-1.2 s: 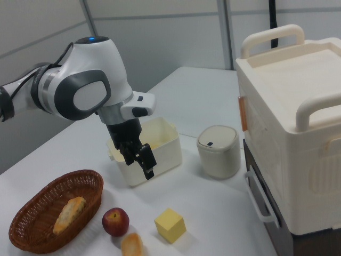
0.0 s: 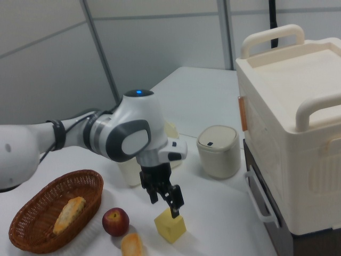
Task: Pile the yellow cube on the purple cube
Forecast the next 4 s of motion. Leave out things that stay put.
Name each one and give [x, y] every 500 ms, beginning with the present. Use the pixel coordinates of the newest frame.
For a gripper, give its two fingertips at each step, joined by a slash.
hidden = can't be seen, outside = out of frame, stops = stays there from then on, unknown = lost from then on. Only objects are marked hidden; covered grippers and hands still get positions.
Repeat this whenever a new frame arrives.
gripper: [175, 216]/[156, 203] [174, 227]/[155, 215] [177, 234]/[161, 223] [194, 235]/[179, 228] outside outside outside [234, 248]/[202, 234] [171, 180]/[151, 170]

